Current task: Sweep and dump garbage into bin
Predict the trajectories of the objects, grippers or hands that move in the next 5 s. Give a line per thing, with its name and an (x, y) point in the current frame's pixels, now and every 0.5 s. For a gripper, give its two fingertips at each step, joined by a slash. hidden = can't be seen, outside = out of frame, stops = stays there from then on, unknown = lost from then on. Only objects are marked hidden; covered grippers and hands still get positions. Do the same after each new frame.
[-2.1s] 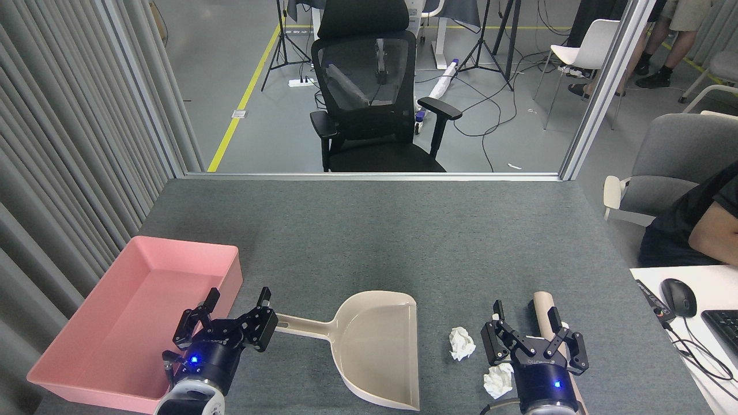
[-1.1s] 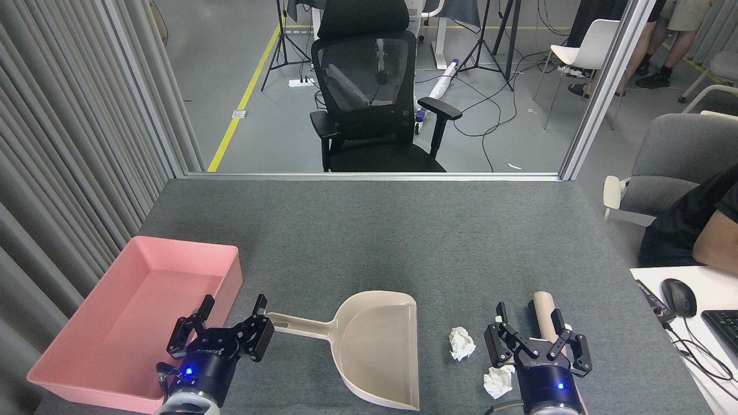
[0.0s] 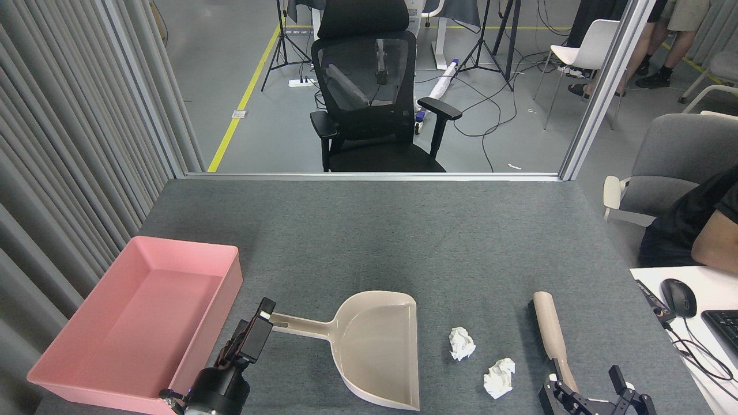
robot's left gripper: (255, 326)/(275, 305) (259, 335)/(273, 311) (259, 339)/(270, 314) (261, 346)/(271, 320) (262, 346)/(272, 320) (264, 345)/(274, 320) (265, 346)/(275, 321) (265, 346)/(275, 321) (266, 345)/(275, 320) stops
robot's right gripper: (613, 366)/(556, 360) (636, 390)/(577, 382) (629, 398)/(572, 391) (625, 396)/(569, 389) (614, 393)/(560, 387) (611, 398)/(557, 392) (609, 402)/(556, 395) (601, 397)/(553, 391) (593, 393)/(556, 389) (581, 390)/(557, 388) (576, 391)/(559, 389)

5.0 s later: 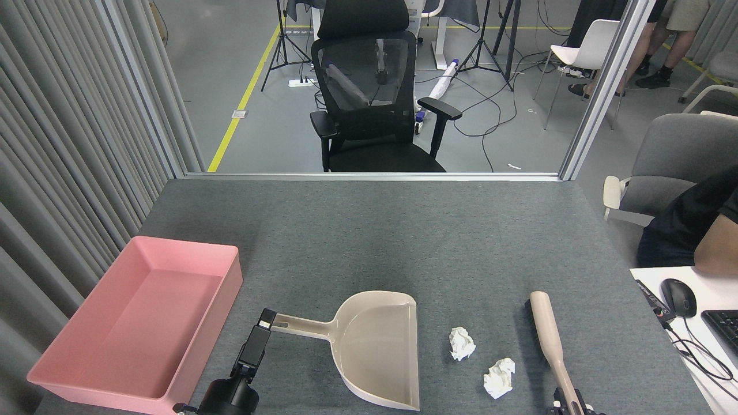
beige hand brush: (551, 345) (551, 342) (549, 349) (539, 356) (536, 360) (536, 360) (536, 359) (542, 364) (546, 375) (505, 382) (463, 365)
crumpled white paper ball: (461, 344) (461, 344) (461, 344) (461, 344) (461, 344) (461, 344) (461, 344) (461, 344) (461, 344) (461, 344) (434, 340)
crumpled white paper ball: (499, 378) (499, 378) (499, 378) (499, 378) (499, 378) (499, 378) (499, 378) (499, 378) (496, 378) (479, 378) (439, 371)
robot's left gripper: (267, 340)/(276, 315) (265, 338)/(275, 314) (273, 344)/(283, 320) (279, 352)/(290, 327) (287, 350)/(297, 325) (300, 331)/(307, 313) (301, 329)/(308, 310) (295, 316)/(297, 310) (295, 314)/(296, 311) stops
robot's right gripper: (576, 391)/(559, 389) (572, 390)/(564, 390) (570, 400)/(563, 399) (562, 411)/(554, 411) (560, 414)/(552, 413) outside/(552, 414) (558, 414)/(553, 414) outside outside outside outside

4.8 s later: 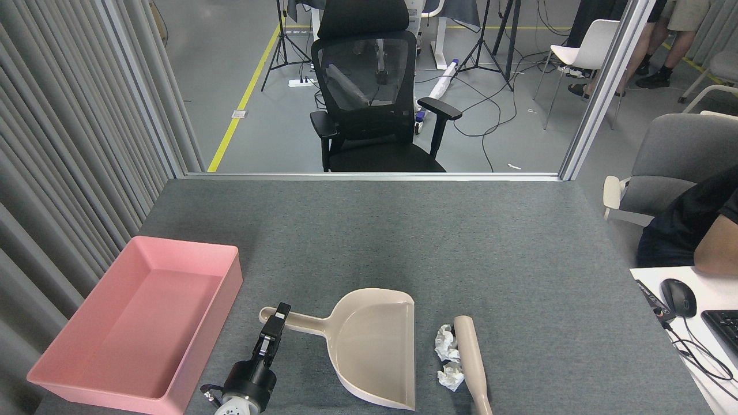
beige dustpan: (361, 344) (362, 349) (363, 352) (363, 352) (363, 352) (363, 352) (361, 353) (360, 350) (357, 333) (349, 316) (319, 301)
beige hand brush: (474, 373) (445, 353) (449, 343) (452, 357) (418, 356) (406, 340) (470, 339) (524, 352) stops
crumpled white paper ball: (446, 344) (417, 336) (416, 331) (420, 336) (378, 342) (346, 345) (346, 346) (344, 343) (341, 325) (334, 309) (303, 295)
crumpled white paper ball: (451, 375) (420, 367) (402, 361) (405, 362) (379, 367) (361, 371) (363, 371) (361, 368) (358, 350) (351, 334) (321, 318)
robot's left gripper: (291, 312)/(291, 312) (292, 317)/(292, 317) (295, 321)/(295, 321) (295, 322)/(295, 322) (296, 321)/(296, 321) (295, 323)/(295, 323) (293, 324)/(293, 324) (291, 322)/(291, 322) (285, 306)/(285, 306) (280, 284)/(280, 284) (248, 271)/(248, 271)
robot's right gripper: outside (459, 410)/(459, 410) (457, 397)/(457, 397) (490, 411)/(490, 411) outside (396, 383)/(396, 383) (481, 394)/(481, 394) (547, 407)/(531, 404) outside/(530, 406) outside/(529, 403) (578, 413)/(527, 401)

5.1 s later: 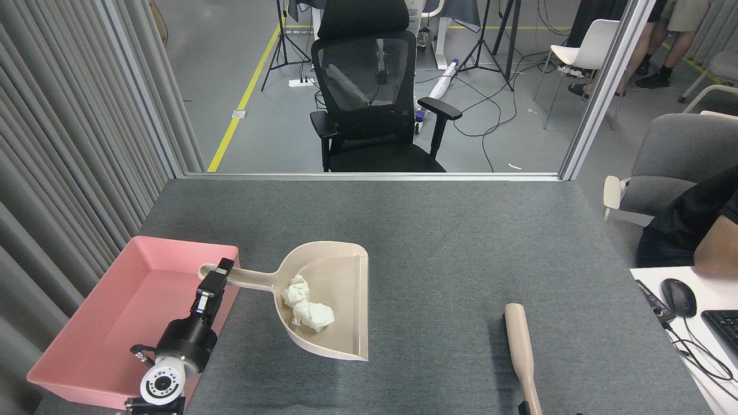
beige dustpan: (311, 297) (260, 281) (188, 262) (131, 255) (102, 260) (93, 266) (82, 261) (71, 249) (87, 231) (138, 204) (275, 261)
crumpled white paper ball: (295, 292) (245, 279) (173, 262) (119, 257) (89, 262) (81, 267) (100, 275) (160, 297) (199, 314) stops
crumpled white paper ball: (314, 315) (262, 301) (192, 281) (138, 274) (111, 279) (108, 290) (120, 300) (146, 324) (168, 349) stops
robot's left gripper: (238, 269)/(238, 269) (180, 258)/(180, 258) (85, 244)/(85, 244) (32, 249)/(32, 249) outside outside outside outside outside (30, 178)/(30, 178) (188, 235)/(188, 235)

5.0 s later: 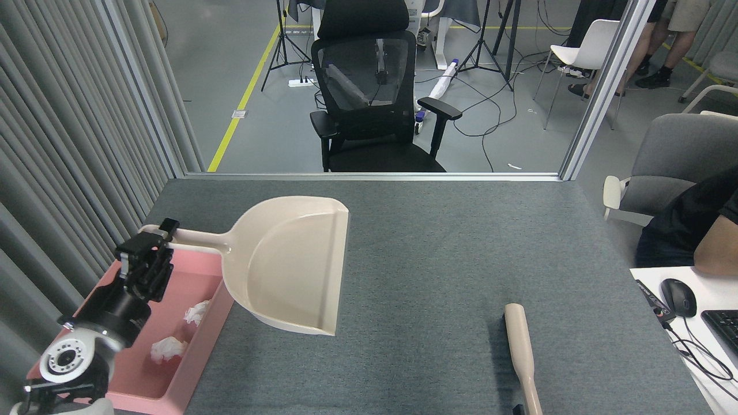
beige dustpan: (274, 261) (352, 312) (363, 333) (364, 321) (361, 317) stops
robot's left gripper: (187, 234)/(187, 234) (269, 281)/(269, 281) (290, 300)/(290, 300) (293, 291)/(293, 291) (294, 288)/(295, 286) (286, 298)/(288, 281) (277, 313)/(285, 287) (254, 341)/(263, 316) (234, 355)/(247, 336) (212, 329)/(233, 316) (198, 279)/(243, 282)
robot's right gripper: outside/(520, 406) outside/(521, 406) outside/(526, 410) outside/(527, 410) outside/(528, 411) outside/(529, 412) outside/(529, 412) outside/(527, 411) (589, 412)/(536, 402) (589, 371)/(536, 364) (593, 319)/(537, 316)

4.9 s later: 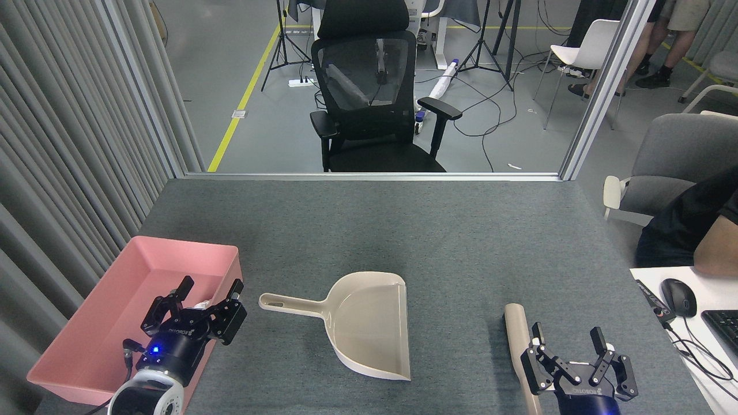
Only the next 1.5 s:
robot's left gripper: (199, 282)/(244, 284) (210, 262)/(252, 273) (177, 282)/(222, 283) (187, 296)/(236, 298)
robot's right gripper: (595, 328)/(540, 324) (586, 303)/(532, 299) (583, 304)/(530, 299) (560, 300)/(509, 297)

